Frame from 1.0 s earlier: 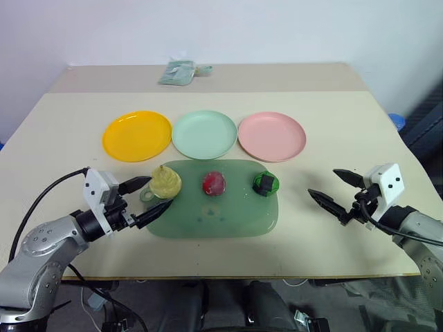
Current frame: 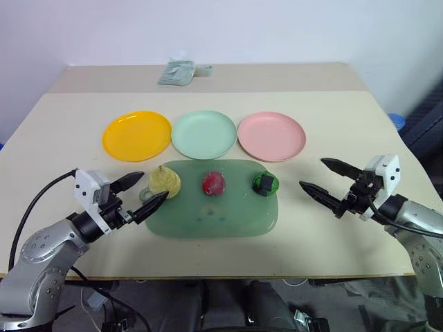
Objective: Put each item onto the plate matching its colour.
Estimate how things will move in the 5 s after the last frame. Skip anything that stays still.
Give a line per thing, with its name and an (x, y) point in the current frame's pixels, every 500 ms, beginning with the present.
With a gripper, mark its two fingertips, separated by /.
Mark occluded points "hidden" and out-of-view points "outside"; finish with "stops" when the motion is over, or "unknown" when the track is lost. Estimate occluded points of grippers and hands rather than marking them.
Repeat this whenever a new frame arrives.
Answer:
yellow pear: (165, 182) (165, 182) (165, 182) (162, 169) (121, 123) (143, 118) (142, 120) stops
round red fruit: (214, 183) (214, 183) (214, 183) (214, 183) (214, 183) (214, 183) (214, 183) (214, 183) (213, 180) (215, 173) (235, 153)
left gripper: (145, 173)/(169, 192) (148, 163)/(176, 174) (154, 165)/(181, 176) (152, 158)/(176, 165) (113, 116)/(135, 116) (132, 113)/(152, 116) (138, 153)/(153, 170) (144, 192)/(155, 224) (148, 199)/(158, 233) (151, 193)/(164, 227) (159, 179)/(176, 208)
right gripper: (320, 159)/(299, 182) (280, 163)/(270, 197) (276, 157)/(264, 190) (277, 154)/(264, 185) (277, 145)/(263, 176) (277, 142)/(261, 172) (255, 153)/(240, 180) (233, 164)/(218, 189) (222, 169)/(209, 189) (223, 166)/(213, 180) (249, 145)/(234, 158)

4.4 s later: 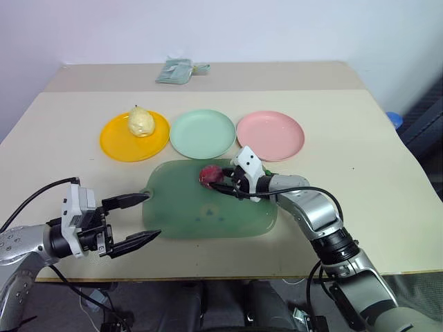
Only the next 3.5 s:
round red fruit: (211, 176) (231, 157) (252, 138) (270, 123) (271, 123) (269, 121) (268, 120) (267, 119)
green and black toy watermelon: (266, 184) (265, 183) (264, 183) (263, 183) (263, 183) (247, 167) (227, 148) (208, 129)
left gripper: (150, 196)/(161, 231) (157, 182)/(173, 212) (165, 168)/(186, 192) (172, 158)/(196, 178) (179, 174)/(195, 202) (172, 175)/(190, 201) (162, 172)/(183, 194) (152, 169)/(177, 187)
right gripper: (218, 170)/(208, 184) (244, 149)/(229, 162) (269, 128)/(250, 140) (292, 126)/(270, 139) (281, 157)/(260, 174) (258, 151)/(240, 167) (232, 137)/(219, 149) (207, 122)/(197, 131)

